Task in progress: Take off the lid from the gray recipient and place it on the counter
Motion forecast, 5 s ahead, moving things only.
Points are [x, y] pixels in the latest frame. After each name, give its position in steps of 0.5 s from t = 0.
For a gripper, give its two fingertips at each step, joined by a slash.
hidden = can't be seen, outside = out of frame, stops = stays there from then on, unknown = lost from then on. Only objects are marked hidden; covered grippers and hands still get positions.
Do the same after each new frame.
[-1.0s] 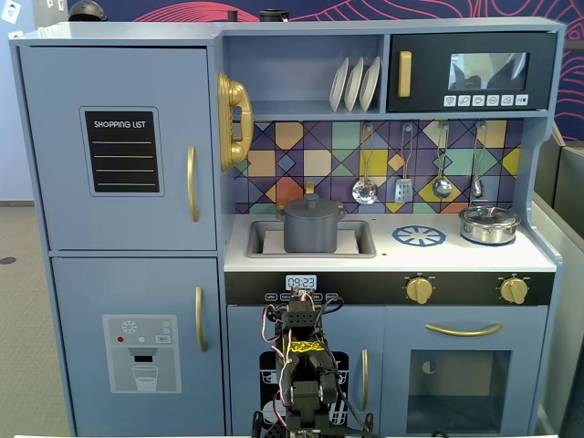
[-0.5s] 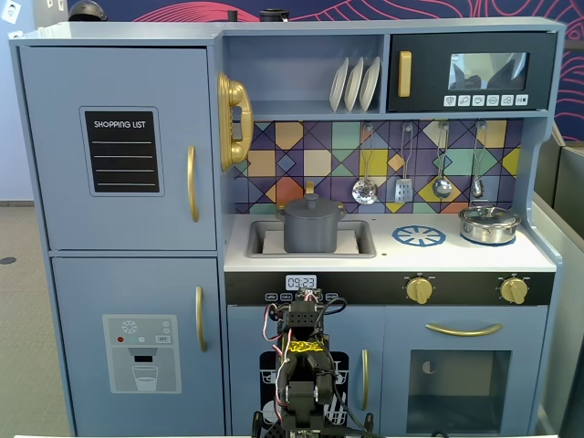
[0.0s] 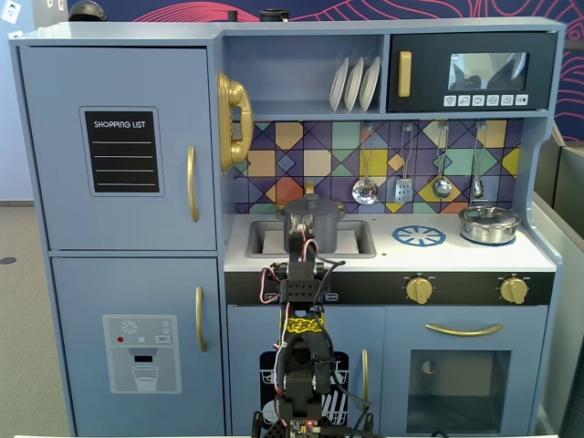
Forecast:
gray pot lid: [311, 206] [311, 206] [311, 206] [312, 204] [312, 201] [329, 202] [371, 207] [399, 224] [407, 238] [408, 244] [408, 245]
black robot gripper: [296, 239]/[308, 239] [299, 202]/[319, 203] [301, 198]/[321, 199] [303, 195]/[319, 196] [305, 192]/[318, 193] [323, 193]/[333, 193] [366, 197]/[375, 200] [394, 215]/[402, 219] [402, 228]/[412, 234] [402, 233]/[416, 240] [350, 219]/[368, 224]

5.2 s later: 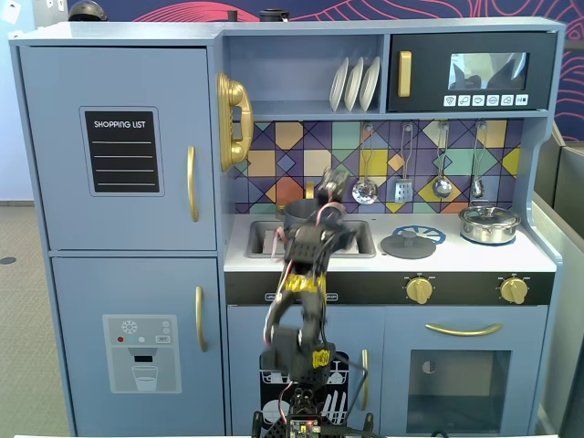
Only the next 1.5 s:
black robot gripper: [324, 211]/[343, 216] [310, 277]/[322, 279] [303, 304]/[312, 305] [301, 307]/[310, 307]

